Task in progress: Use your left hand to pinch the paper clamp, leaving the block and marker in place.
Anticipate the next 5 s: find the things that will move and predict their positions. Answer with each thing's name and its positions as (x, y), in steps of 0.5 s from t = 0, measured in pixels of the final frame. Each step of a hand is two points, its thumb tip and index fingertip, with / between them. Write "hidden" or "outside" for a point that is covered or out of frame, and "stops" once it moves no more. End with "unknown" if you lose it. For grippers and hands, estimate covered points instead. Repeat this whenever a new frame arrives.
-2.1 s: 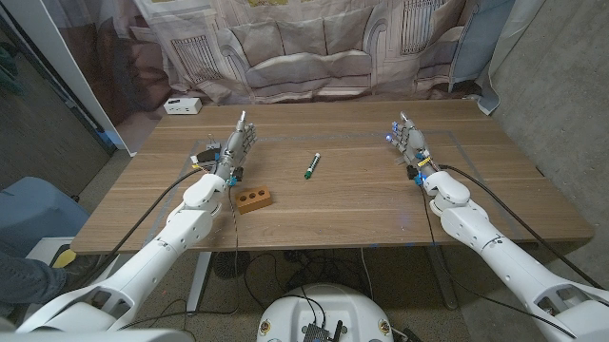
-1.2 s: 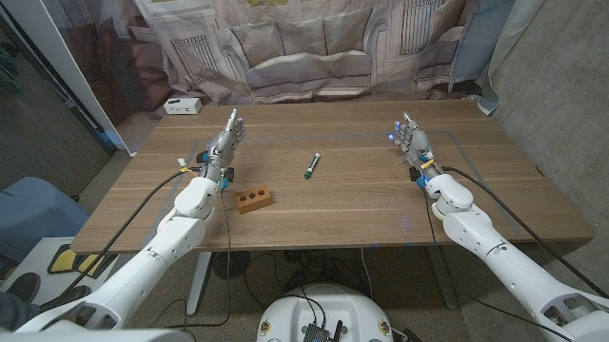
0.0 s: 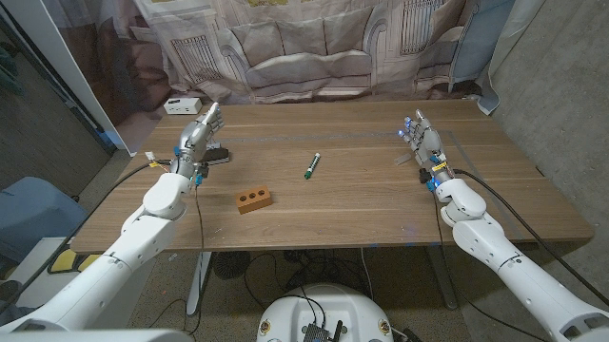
left robot hand: (217, 104)/(220, 109) (206, 102)/(203, 104) (196, 100)/(186, 98) (191, 100)/(179, 94) (194, 102)/(179, 92) (195, 106)/(180, 93) (193, 110)/(182, 95) (194, 115)/(182, 95) (196, 121)/(182, 96) (194, 126)/(182, 99) (195, 132)/(187, 104)

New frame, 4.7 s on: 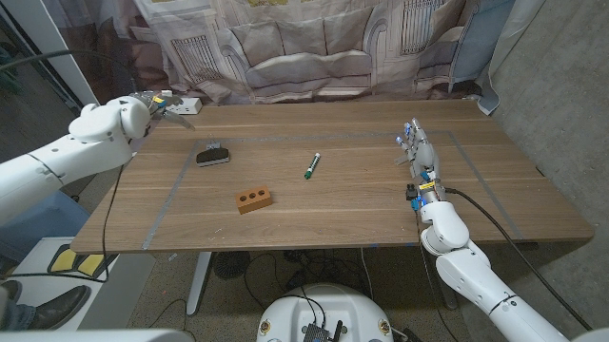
left robot hand: (194, 128)/(183, 101) (195, 135)/(190, 106) (199, 140)/(197, 113) (203, 144)/(201, 117) (207, 145)/(207, 120) (210, 145)/(212, 123) (211, 146)/(216, 126) (211, 146)/(217, 128) (211, 147)/(218, 130) stops

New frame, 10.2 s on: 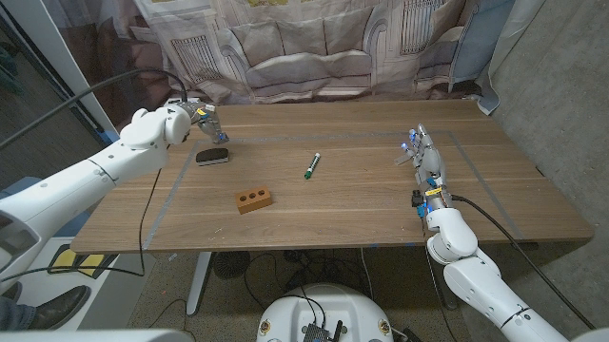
small grey binder clip: (221, 137) (222, 138) (222, 140) (223, 140) (224, 141) (224, 141) (224, 139) (223, 138) (226, 138) (233, 140) (239, 145)
left robot hand: (217, 141)/(221, 133) (218, 142)/(221, 134) (219, 143)/(221, 135) (220, 144)/(222, 136) (220, 145)/(222, 136) (221, 145)/(222, 136) (220, 143)/(221, 135) (220, 141)/(220, 133) (223, 141)/(223, 133) (230, 142)/(229, 134) (236, 146)/(235, 138)

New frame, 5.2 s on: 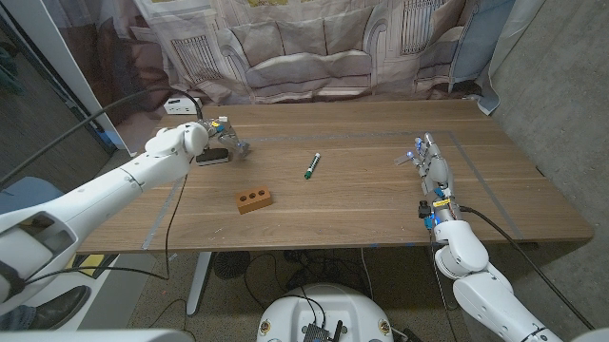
small grey binder clip: (242, 147) (234, 140) (229, 136) (229, 136) (229, 136) (229, 136) (229, 136) (229, 136) (229, 136) (229, 136) hidden
left robot hand: (239, 149)/(238, 141) (242, 149)/(243, 138) (244, 148)/(244, 139) (246, 143)/(241, 131) (244, 132)/(236, 123) (241, 121)/(230, 114) (239, 114)/(228, 110) (236, 108)/(226, 108) (236, 103)/(228, 106) (240, 100)/(241, 107) (245, 102)/(251, 109)
right robot hand: (427, 134)/(418, 141) (429, 134)/(420, 142) (429, 134)/(419, 141) (428, 133)/(419, 140) (430, 131)/(418, 138) (432, 129)/(418, 135) (433, 124)/(419, 130) (433, 118)/(420, 123) (430, 111)/(418, 116) (424, 107)/(413, 113) (417, 109)/(406, 116)

